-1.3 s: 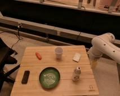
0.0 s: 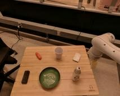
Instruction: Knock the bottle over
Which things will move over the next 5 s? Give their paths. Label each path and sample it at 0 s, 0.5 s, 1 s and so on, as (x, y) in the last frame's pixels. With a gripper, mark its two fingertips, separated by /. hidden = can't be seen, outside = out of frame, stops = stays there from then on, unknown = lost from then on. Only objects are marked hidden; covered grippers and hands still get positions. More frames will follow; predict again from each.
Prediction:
robot's right gripper: (92, 68)/(89, 55) (92, 68)/(89, 55) (92, 69)/(89, 55) (92, 69)/(88, 56) (92, 69)/(88, 56) (91, 70)/(87, 57) (91, 71)/(87, 57) (90, 70)/(86, 59) (90, 70)/(86, 60) (86, 69)/(84, 63) (84, 67)/(84, 66)

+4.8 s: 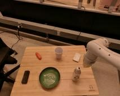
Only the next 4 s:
white plastic bottle: (77, 74) (77, 74) (77, 74) (76, 74) (75, 74) (74, 74) (73, 74) (75, 77) (78, 80)
robot's right gripper: (85, 67)/(84, 66) (82, 67)/(82, 66) (81, 67)/(81, 67) (80, 68)/(79, 67) (78, 68)/(78, 67) (77, 68)/(77, 68) (76, 69)/(75, 68) (75, 70)/(74, 69) (74, 70)/(74, 69)

